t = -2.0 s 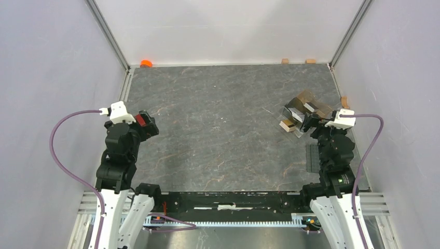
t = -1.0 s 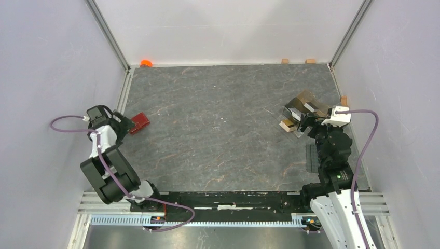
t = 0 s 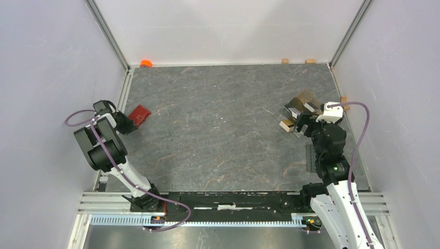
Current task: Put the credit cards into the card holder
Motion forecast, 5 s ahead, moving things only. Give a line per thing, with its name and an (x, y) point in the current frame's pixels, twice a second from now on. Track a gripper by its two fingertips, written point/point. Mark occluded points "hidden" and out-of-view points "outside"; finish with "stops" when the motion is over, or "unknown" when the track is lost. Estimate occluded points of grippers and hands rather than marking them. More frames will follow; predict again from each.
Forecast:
red card holder: (139, 116) (139, 117) (139, 116) (139, 116) (141, 117) (152, 120) (184, 125) (219, 151) (225, 169) stops
robot's left gripper: (137, 127)/(137, 127) (168, 120)/(168, 120) (140, 117)/(149, 112) (133, 112)/(148, 110) (143, 112)/(149, 112) (153, 116)/(153, 116) (183, 112)/(183, 112) (225, 149)/(225, 149) (204, 141)/(217, 142) (206, 166)/(218, 165) (211, 169)/(216, 167)
robot's right gripper: (299, 115)/(320, 117) (300, 115)/(321, 117) (301, 115)/(322, 117) (299, 116)/(321, 117) (299, 115)/(321, 117) (301, 115)/(323, 116) (296, 115)/(318, 115) (264, 131)/(277, 124) (239, 153)/(247, 145) (230, 158)/(235, 156) (224, 164)/(228, 163)

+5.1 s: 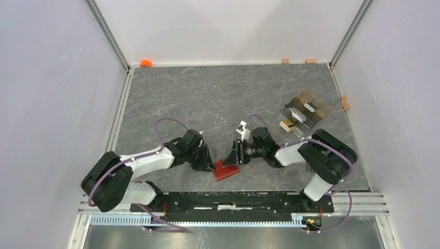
red card holder: (225, 169) (225, 169) (225, 169) (227, 168) (229, 165) (228, 164) (229, 164) (232, 163) (235, 162) (238, 160) (239, 160)
robot's left gripper: (211, 169)/(215, 168) (212, 169)/(213, 169) (212, 168)/(213, 168) (216, 163)/(216, 164) (220, 159)/(221, 160) (216, 155)/(219, 157) (216, 156)/(227, 156) (215, 169)/(224, 165) (223, 167)/(230, 164) (224, 155)/(229, 153) (221, 158)/(231, 155)
robot's right gripper: (223, 164)/(227, 164) (218, 162)/(221, 161) (220, 163)/(220, 163) (223, 160)/(223, 160) (228, 155)/(228, 155) (232, 141)/(239, 144) (238, 137)/(250, 133) (231, 150)/(238, 145) (233, 158)/(240, 153) (237, 162)/(244, 158) (242, 154)/(250, 150)

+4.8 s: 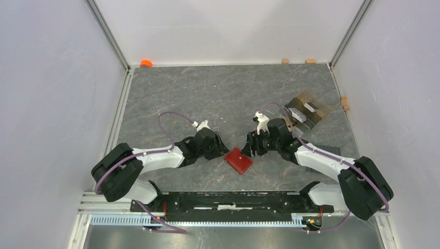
robot's left gripper: (221, 153)/(228, 150) (225, 161)/(233, 158) (231, 160)/(236, 158) (233, 161)/(239, 159) (224, 155)/(235, 152) (218, 154)/(231, 150) (221, 158)/(233, 153) (220, 156)/(232, 151) (219, 158)/(232, 154) (220, 162)/(221, 162) (221, 162)/(221, 162)
robot's right gripper: (241, 152)/(249, 149) (244, 160)/(251, 157) (244, 161)/(251, 159) (243, 160)/(244, 159) (246, 155)/(246, 155) (233, 164)/(238, 161) (230, 165)/(236, 162) (229, 167)/(235, 163) (226, 170)/(232, 165) (228, 166)/(237, 160) (234, 159)/(242, 155)

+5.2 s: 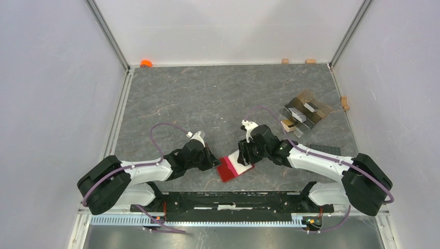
robot's right gripper: (238, 161)/(246, 157) (241, 165)/(248, 162) (238, 164)/(243, 161) (233, 166)/(239, 162) (228, 168)/(234, 164) (228, 167)/(238, 160) (227, 170)/(238, 161) (227, 170)/(239, 161) (225, 169)/(239, 160) (225, 170)/(238, 161) (234, 162)/(249, 154)

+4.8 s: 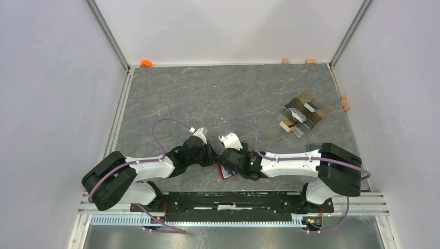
red card holder: (235, 163) (233, 160) (230, 155) stops
robot's left gripper: (222, 159)/(222, 159) (219, 158)/(219, 158) (213, 146)/(217, 146) (196, 135)/(212, 132) (186, 112)/(205, 113) (181, 115)/(199, 115) stops
robot's right gripper: (230, 165)/(245, 157) (243, 156)/(259, 148) (259, 140)/(277, 134) (270, 129)/(286, 121) (273, 129)/(289, 120) (272, 132)/(286, 122) (270, 132)/(283, 123) (273, 130)/(282, 124) (277, 127)/(280, 125) (277, 126)/(279, 124) (273, 129)/(277, 126)

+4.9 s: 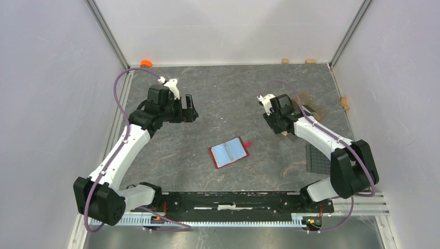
gold credit card: hidden hidden hidden (270, 123) (238, 149) (233, 146) (234, 143) (234, 145) (234, 149) stops
robot's left gripper: (180, 115)/(197, 114) (180, 115)/(197, 115) (182, 116)/(199, 116) (208, 124)/(220, 132) (228, 143)/(234, 155) (233, 152)/(233, 152) (230, 143)/(235, 148) (209, 159)/(221, 155) (207, 157)/(215, 153) (213, 155)/(218, 152) (216, 152)/(218, 151)
robot's right gripper: (274, 129)/(278, 126) (274, 129)/(275, 128) (277, 116)/(277, 116) (265, 111)/(265, 111) (233, 140)/(233, 140) (233, 145)/(238, 132) (233, 139)/(233, 139) (235, 145)/(235, 145) (234, 149)/(234, 149) (233, 151)/(233, 151) (236, 152)/(236, 152)

